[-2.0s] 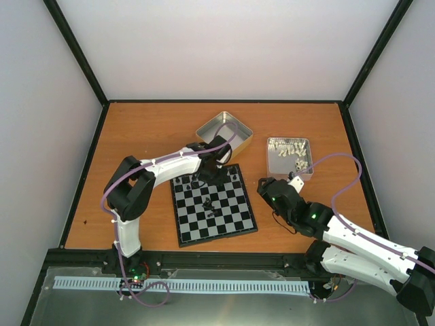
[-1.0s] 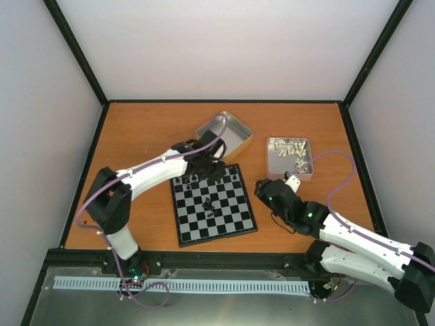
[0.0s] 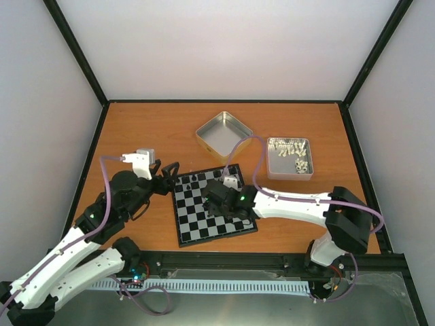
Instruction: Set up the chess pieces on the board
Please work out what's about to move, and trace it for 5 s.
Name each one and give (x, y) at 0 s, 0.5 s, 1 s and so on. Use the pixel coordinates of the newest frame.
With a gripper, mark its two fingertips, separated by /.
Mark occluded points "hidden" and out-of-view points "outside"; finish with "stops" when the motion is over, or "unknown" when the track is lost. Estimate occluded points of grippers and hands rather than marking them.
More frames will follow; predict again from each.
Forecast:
robot's left gripper: (161, 161)/(178, 164) (155, 164)/(174, 166) (155, 164)/(174, 166) (152, 165)/(172, 165) stops
robot's right gripper: (211, 204)/(223, 206) (209, 210)/(222, 211) (212, 210)/(224, 211) (213, 211)/(222, 212) (214, 212)/(224, 213) (203, 216)/(217, 211) (208, 235)/(219, 227) (214, 233)/(223, 226) (213, 230)/(220, 223) (212, 224)/(217, 220) (210, 221)/(217, 214)

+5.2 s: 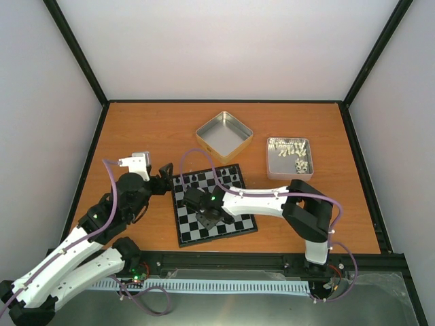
robot's left gripper: (151, 166)/(172, 165) (148, 166)/(170, 165) (142, 171)/(164, 169) (134, 175)/(156, 172) (132, 176)/(154, 172) (136, 177)/(158, 173) (175, 198)/(192, 199) (199, 212)/(209, 215) (206, 210)/(213, 212) (207, 205)/(215, 206) (207, 204)/(214, 204)
robot's right gripper: (207, 220)/(214, 213) (205, 212)/(215, 208) (202, 203)/(210, 206) (202, 209)/(210, 212) (204, 210)/(208, 212) (205, 210)/(209, 211) (215, 207)/(219, 209) (218, 205)/(221, 208) (215, 202)/(217, 205) stops

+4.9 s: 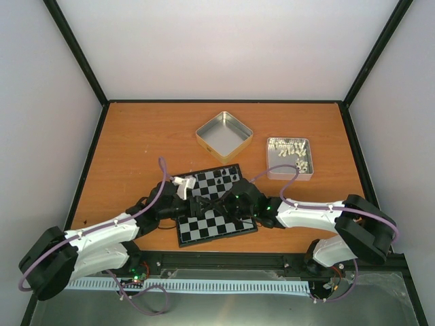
black chess piece: (215, 204) (215, 204) hidden hidden hidden hidden hidden (202, 175) stops
robot's left gripper: (207, 204)/(214, 204) (208, 205)/(213, 206) (210, 205)/(211, 206) (203, 192)/(206, 192) (205, 177)/(207, 177) (205, 178)/(208, 179) (203, 175)/(211, 178) (205, 169)/(213, 172) (206, 172)/(211, 173) (204, 169)/(206, 170) (201, 169)/(203, 170)
robot's right gripper: (212, 203)/(214, 206) (212, 202)/(214, 206) (211, 201)/(214, 206) (223, 186)/(231, 197) (240, 179)/(252, 187) (243, 180)/(255, 188) (243, 181)/(256, 188) stops

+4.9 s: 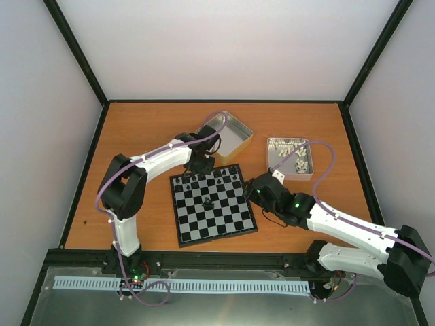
robot's left gripper: (201, 169)/(203, 170) (198, 171)/(204, 173) (194, 160)/(206, 162) (170, 180)/(185, 181) (171, 184)/(185, 184) (170, 184)/(185, 184) (167, 183)/(183, 182) (163, 185)/(178, 182) (163, 185)/(178, 181) (161, 186)/(177, 181) (160, 189)/(175, 184)
robot's right gripper: (244, 184)/(256, 192) (244, 184)/(256, 192) (234, 187)/(247, 192) (207, 195)/(218, 197) (211, 204)/(220, 205) (211, 206)/(220, 207) (207, 206)/(219, 206) (204, 210)/(215, 206) (208, 215)/(217, 210) (208, 213)/(216, 207) (210, 214)/(213, 211)

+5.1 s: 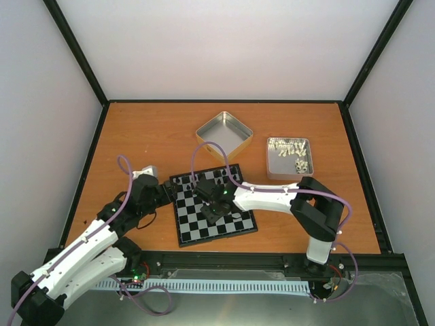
black chess piece: hidden hidden (220, 190) (219, 190) hidden hidden hidden hidden hidden hidden (210, 173)
robot's left gripper: (161, 191)/(176, 185) (180, 195)/(198, 192) (207, 188)/(217, 187) (216, 190)/(219, 190) (213, 183)/(214, 182) (206, 168)/(208, 168) (207, 168)/(209, 168) (208, 169)/(211, 169) (208, 169)/(212, 170) (206, 169)/(212, 170) (199, 155)/(208, 155)
robot's right gripper: (210, 213)/(213, 211) (214, 207)/(218, 205) (218, 195)/(221, 193) (217, 197)/(220, 194) (216, 200)/(230, 191) (228, 193)/(246, 188) (230, 193)/(248, 189) stops

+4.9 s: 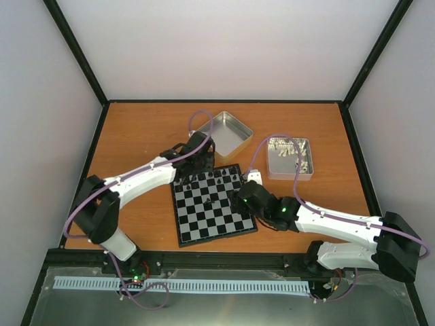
robot's left gripper: (204, 159)/(211, 159) (168, 153)/(184, 153) (145, 166)/(165, 168) (144, 169)/(165, 172) (145, 169)/(165, 173) (146, 170)/(167, 173) (146, 170)/(167, 173) (146, 170)/(167, 173) (146, 170)/(167, 173) (154, 172)/(174, 175) (182, 186)/(197, 189)
robot's right gripper: (229, 194)/(247, 192) (230, 195)/(248, 195) (216, 191)/(230, 191) (209, 197)/(220, 197) (210, 199)/(219, 199) (210, 201)/(219, 201) (213, 201)/(221, 201) (213, 199)/(220, 199) (214, 200)/(219, 200) (216, 200)/(220, 200) (228, 196)/(231, 197)

